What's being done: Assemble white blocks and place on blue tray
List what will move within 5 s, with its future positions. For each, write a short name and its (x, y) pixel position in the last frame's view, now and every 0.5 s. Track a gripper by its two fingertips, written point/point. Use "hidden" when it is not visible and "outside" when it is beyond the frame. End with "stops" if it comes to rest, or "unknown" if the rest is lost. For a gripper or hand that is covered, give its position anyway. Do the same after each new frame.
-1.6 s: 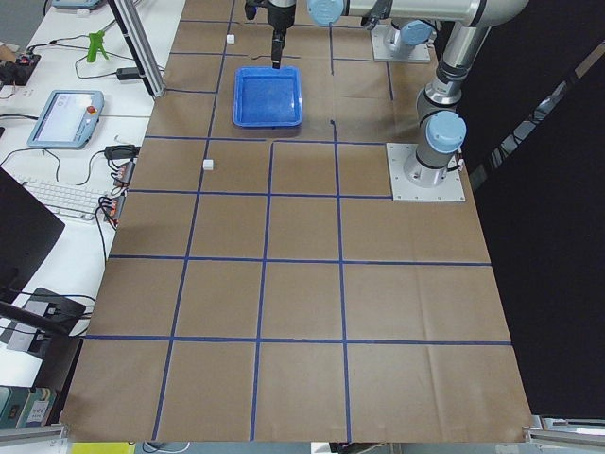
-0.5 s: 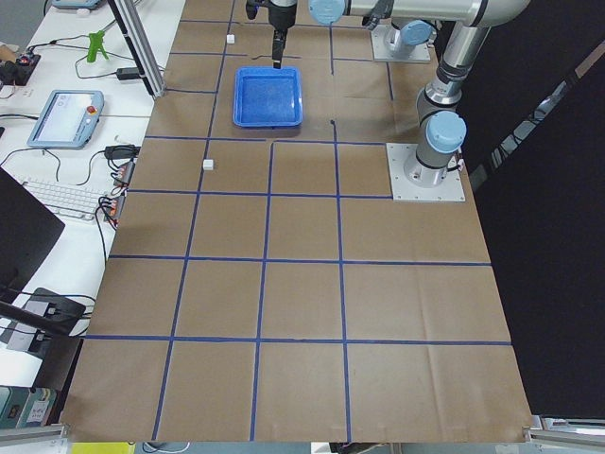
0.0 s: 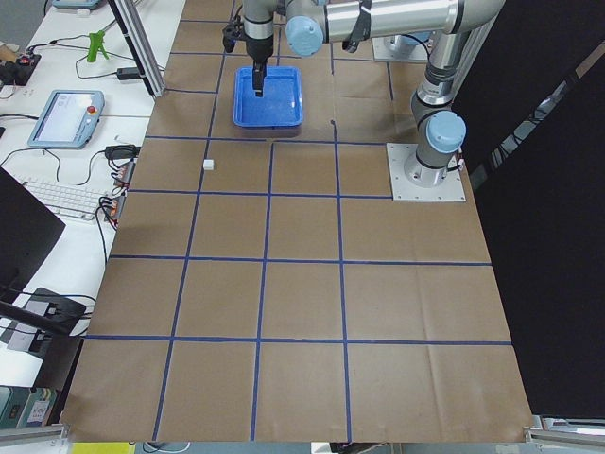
small white block: (208, 165) (208, 165) (208, 165) (208, 165) (208, 159) (208, 148) (231, 117) (264, 97) (272, 95) stops
robot's left gripper: (259, 96)/(262, 77) (210, 151)/(215, 132) (207, 171)/(212, 152) (206, 173)/(212, 156) (206, 169)/(208, 162) (205, 154)/(208, 147) (231, 106)/(236, 101) (265, 95)/(272, 93) (269, 95)/(277, 95) (268, 100)/(276, 100) (264, 97)/(281, 98)
robot's right gripper: outside outside outside outside (239, 2)/(220, 1) (242, 25)/(223, 25) (242, 36)/(223, 35) (243, 40)/(225, 39) (238, 42)/(230, 42) (236, 36)/(229, 35) (243, 26)/(235, 25)

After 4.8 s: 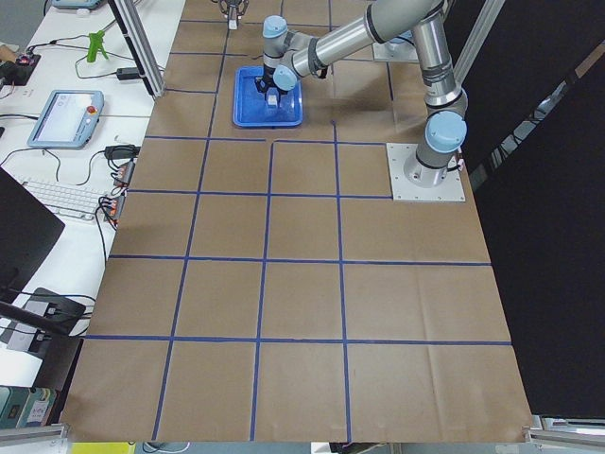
small white block: (233, 25) (244, 37) (255, 50) (264, 63) (266, 78) (269, 88) (272, 92) stops
robot's left gripper: (268, 100)/(278, 101) (264, 84)/(286, 85) (288, 67)/(312, 59) (294, 74)/(306, 58) (293, 77)/(295, 57) (293, 77)/(291, 57) (295, 74)/(291, 56) stops
robot's right gripper: (238, 28)/(231, 27) (256, 27)/(248, 26) (268, 45)/(261, 44) (269, 68)/(261, 67) (271, 84)/(263, 83) (274, 92)/(266, 90) (278, 95)/(269, 94) stops

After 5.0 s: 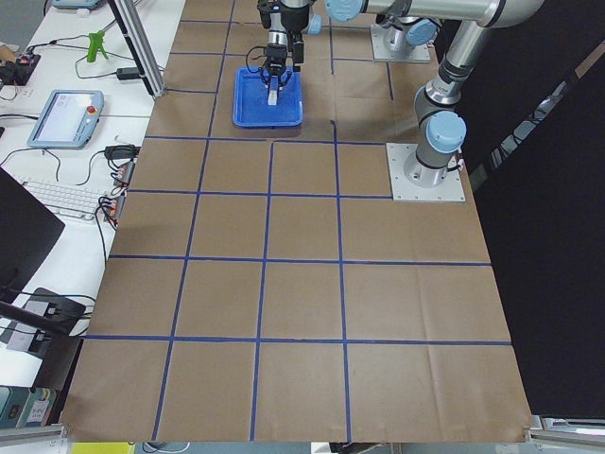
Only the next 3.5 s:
robot's right gripper: (278, 98)/(270, 97) (278, 98)/(270, 97) (278, 98)/(270, 97) (280, 98)/(268, 96) (280, 95)/(264, 93) (273, 81)/(253, 76) (271, 52)/(253, 46) (278, 23)/(264, 16)

